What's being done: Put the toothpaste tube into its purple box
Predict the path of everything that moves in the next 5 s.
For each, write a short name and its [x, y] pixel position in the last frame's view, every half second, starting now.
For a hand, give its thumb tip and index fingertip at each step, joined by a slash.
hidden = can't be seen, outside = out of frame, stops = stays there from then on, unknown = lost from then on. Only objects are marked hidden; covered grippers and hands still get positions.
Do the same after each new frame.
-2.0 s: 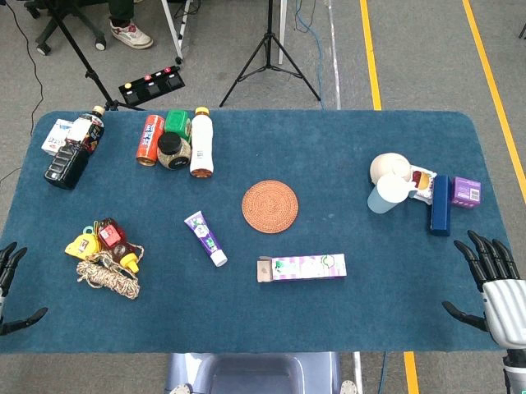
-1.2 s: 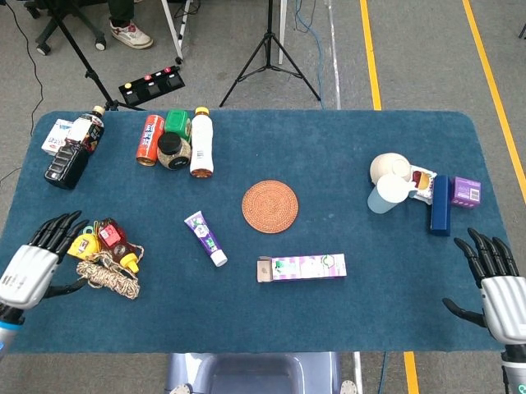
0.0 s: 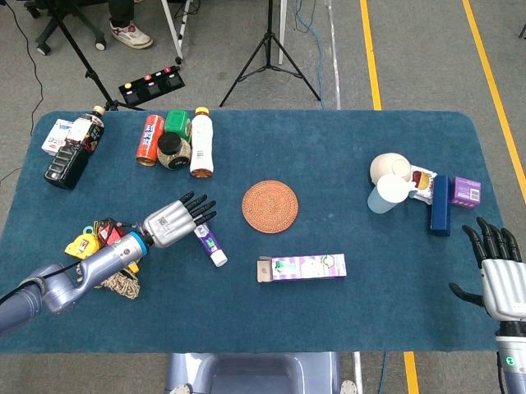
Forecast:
purple toothpaste tube: [206, 239] [206, 239] [206, 239] [207, 234] [186, 221] [148, 211] [141, 212] [139, 212] [139, 213] [164, 220] [198, 222]
purple toothpaste box: [302, 268] [302, 268] [302, 268] [302, 268] [302, 268] [302, 268] [302, 268] [301, 268] [303, 263] [300, 244] [298, 231]
left robot hand: [196, 235]/[216, 213] [203, 237]/[227, 216] [204, 241]/[225, 221] [203, 235]/[219, 217] [178, 226]/[193, 205] [138, 221]/[151, 196] [131, 224]/[144, 198] [130, 225]/[142, 199] [130, 226]/[142, 200] [154, 231]/[167, 204] [188, 231]/[202, 203]
right robot hand: [450, 284]/[463, 226] [450, 283]/[464, 225] [451, 283]/[466, 225] [447, 286]/[458, 227] [426, 292]/[426, 236] [385, 295]/[368, 243] [345, 297]/[329, 248] [316, 290]/[304, 249] [322, 276]/[315, 242] [321, 260]/[317, 225] [320, 248]/[316, 212]

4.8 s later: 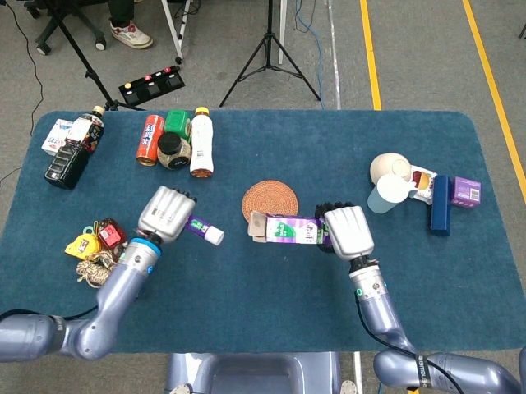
purple toothpaste tube: [191, 222] [212, 222] [225, 221] [233, 220] [240, 220] [248, 221] [253, 223] [257, 219] [261, 212] hidden hidden
purple toothpaste box: [298, 230] [298, 233] [297, 234] [296, 235] [294, 235] [290, 233] [286, 232] [291, 228] [298, 219] [306, 224] [315, 234]
left robot hand: [180, 231]/[195, 203] [203, 231]/[216, 203] [216, 230]/[228, 202] [223, 228]/[235, 201] [229, 228]/[240, 201] [236, 230]/[246, 202] [242, 232]/[252, 202] [248, 229]/[254, 193] [220, 200]/[236, 141] [184, 190]/[194, 132] [160, 188]/[164, 133]
right robot hand: [320, 247]/[316, 211] [320, 250]/[316, 213] [319, 251]/[316, 215] [318, 252]/[317, 215] [316, 253]/[315, 216] [311, 252]/[311, 215] [306, 251]/[307, 214] [308, 247]/[311, 211] [312, 240]/[319, 206] [325, 242]/[327, 209] [338, 248]/[333, 214]

